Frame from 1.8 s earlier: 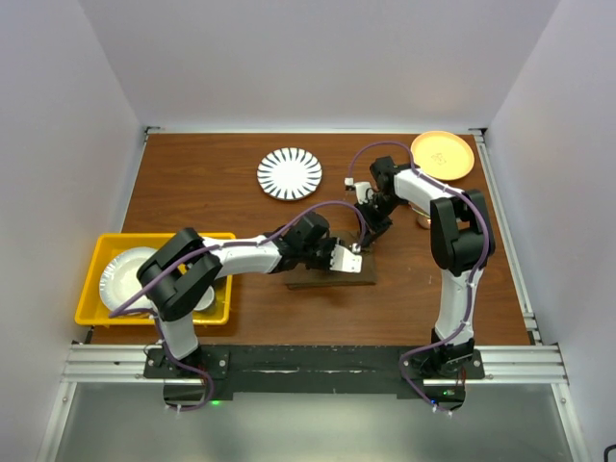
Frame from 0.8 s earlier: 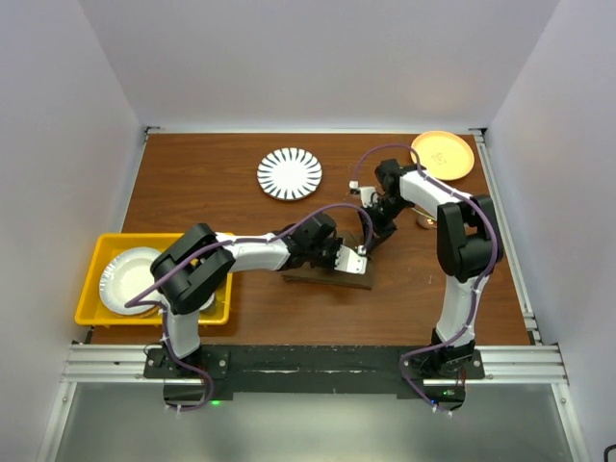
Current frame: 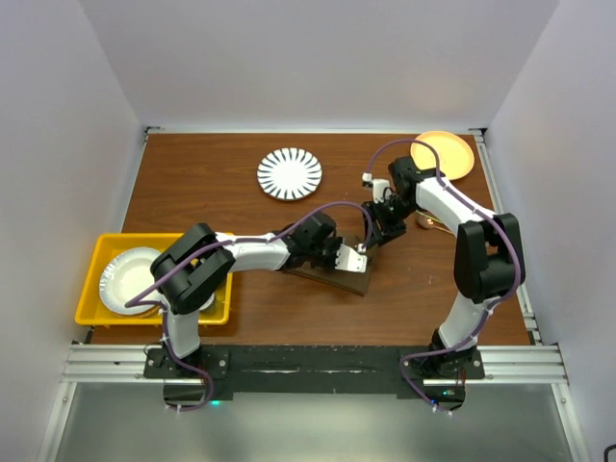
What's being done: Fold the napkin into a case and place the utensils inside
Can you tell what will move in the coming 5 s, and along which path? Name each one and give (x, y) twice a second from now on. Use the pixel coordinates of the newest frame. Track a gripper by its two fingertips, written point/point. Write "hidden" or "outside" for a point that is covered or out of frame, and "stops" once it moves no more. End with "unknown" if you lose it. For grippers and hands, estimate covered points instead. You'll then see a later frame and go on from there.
robot's left gripper: (336, 256)/(336, 256) (336, 256)/(336, 256) (336, 256)/(336, 256) (336, 256)/(336, 256) (336, 256)/(336, 256) (334, 260)/(334, 260) (334, 229)/(336, 235) (339, 232)/(343, 232) (338, 240)/(339, 239) stops
robot's right gripper: (366, 248)/(378, 245) (367, 255)/(372, 255) (369, 255)/(370, 255) (366, 259)/(372, 259) (367, 258)/(367, 258) (365, 266)/(365, 266) (365, 265)/(365, 265) (366, 249)/(366, 249) (362, 247)/(368, 246) (368, 239)/(375, 239) (367, 238)/(367, 238)

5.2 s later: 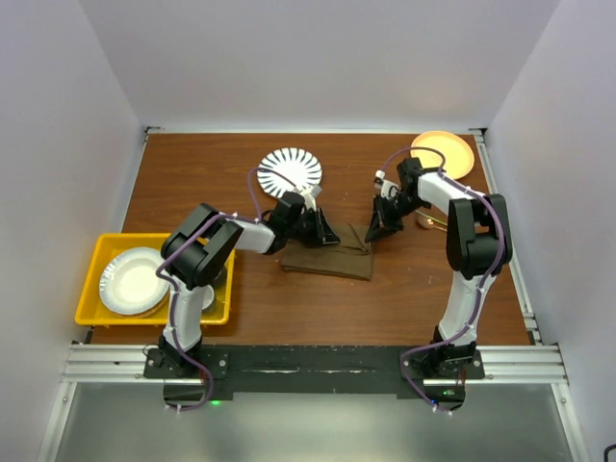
brown cloth napkin: (328, 250) (326, 249) (324, 242) (326, 238) (328, 237) (329, 235) stops
robot's left gripper: (338, 240)/(338, 240) (338, 241)/(338, 241) (337, 233)/(339, 233) (337, 238)/(337, 238) (337, 237)/(337, 237) (338, 236)/(339, 235) (350, 220)/(351, 220) (350, 225)/(352, 224) (346, 237)/(347, 237) (352, 226)/(352, 225) (358, 214)/(359, 214)
robot's right gripper: (366, 241)/(366, 241) (366, 255)/(366, 255) (364, 238)/(364, 238) (366, 231)/(366, 231) (363, 240)/(363, 240) (361, 246)/(361, 246) (367, 235)/(367, 235) (369, 228)/(369, 228) (369, 220)/(369, 220) (368, 226)/(368, 226) (366, 226)/(367, 226)

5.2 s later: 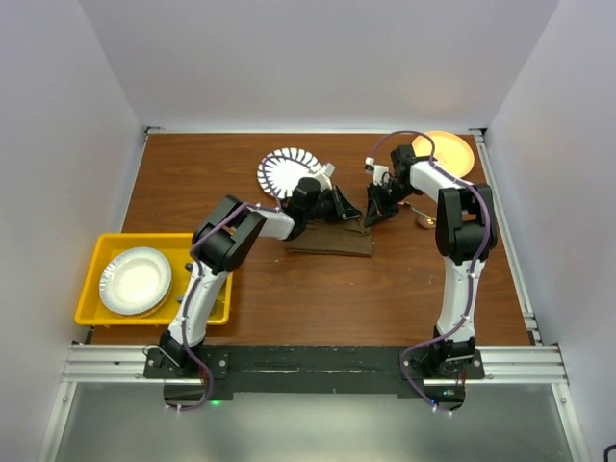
brown cloth napkin: (330, 232) (330, 232) (329, 232) (330, 232) (334, 240) (337, 251) (335, 256) stops
robot's left gripper: (360, 213)/(360, 213) (359, 216)/(359, 216) (359, 216)/(359, 216) (347, 214)/(355, 213) (319, 232)/(326, 230) (323, 241)/(332, 241) (370, 233)/(370, 233) (361, 239)/(364, 238) (319, 208)/(321, 222) (313, 237)/(309, 251) (312, 243)/(311, 247)
robot's right gripper: (366, 226)/(366, 226) (368, 216)/(373, 216) (360, 223)/(363, 224) (364, 226)/(366, 227) (368, 229)/(370, 229) (371, 241)/(373, 241) (370, 251)/(372, 251) stops

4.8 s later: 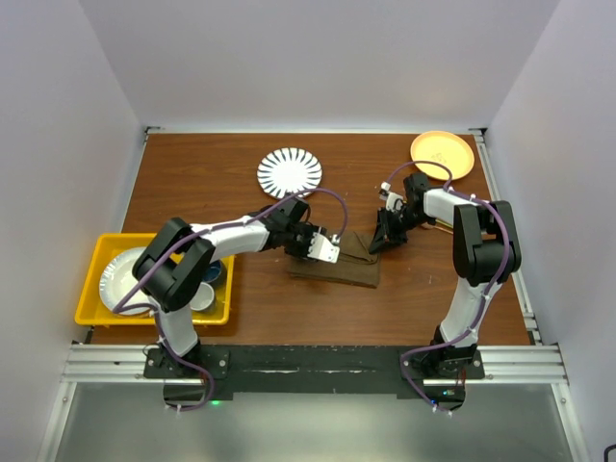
robot's left gripper: (313, 239)/(309, 251) (315, 251)/(315, 251) (318, 239)/(314, 249) (315, 242)/(314, 243) (320, 248)/(320, 248) (318, 253)/(318, 253) (319, 253)/(319, 253) (319, 253)/(319, 253) (317, 247)/(315, 252) (317, 251)/(316, 257) (322, 273)/(317, 289)
robot's right gripper: (370, 252)/(371, 252) (370, 252)/(371, 252) (370, 252)/(371, 252) (370, 252)/(371, 252) (370, 252)/(371, 252) (369, 251)/(373, 251) (361, 237)/(366, 237) (354, 255)/(358, 255) stops

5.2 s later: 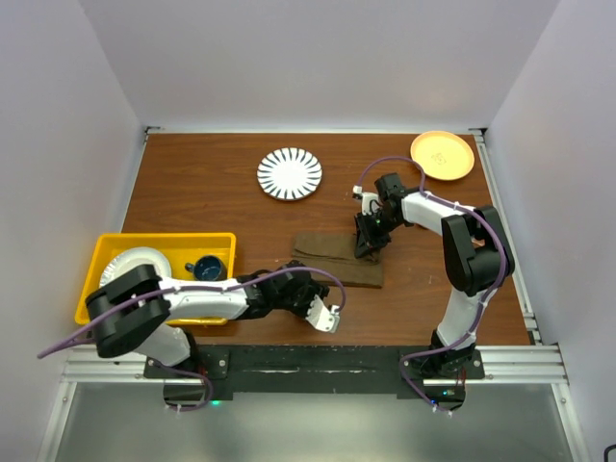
brown cloth napkin: (337, 259) (337, 259) (337, 259) (339, 262) (341, 266) stops
robot's left gripper: (318, 285)/(313, 299) (324, 274)/(321, 285) (328, 278)/(321, 297) (325, 278)/(324, 280) (327, 289)/(327, 289) (328, 292)/(327, 294) (333, 289)/(333, 289) (329, 285)/(329, 285) (332, 267)/(332, 267) stops
robot's right gripper: (357, 256)/(360, 256) (357, 256)/(360, 256) (357, 256)/(360, 256) (358, 256)/(360, 256) (362, 263)/(364, 262) (366, 264)/(368, 263) (366, 264)/(368, 263) (363, 267)/(365, 266) (363, 267)/(365, 266) (362, 267)/(364, 266) (357, 263)/(362, 259)

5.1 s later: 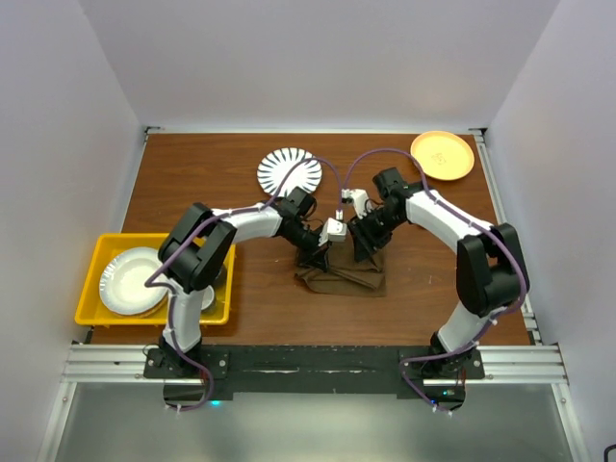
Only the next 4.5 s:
robot's left gripper: (328, 270)/(328, 270) (329, 268)/(329, 268) (329, 267)/(329, 267) (329, 267)/(329, 267) (318, 259)/(318, 262) (274, 215)/(277, 222) (300, 277)/(296, 290) (322, 290)/(315, 300) (326, 287)/(326, 287) (328, 261)/(328, 261)
robot's right gripper: (356, 260)/(363, 253) (356, 260)/(364, 238) (344, 277)/(345, 255) (349, 271)/(349, 269) stops

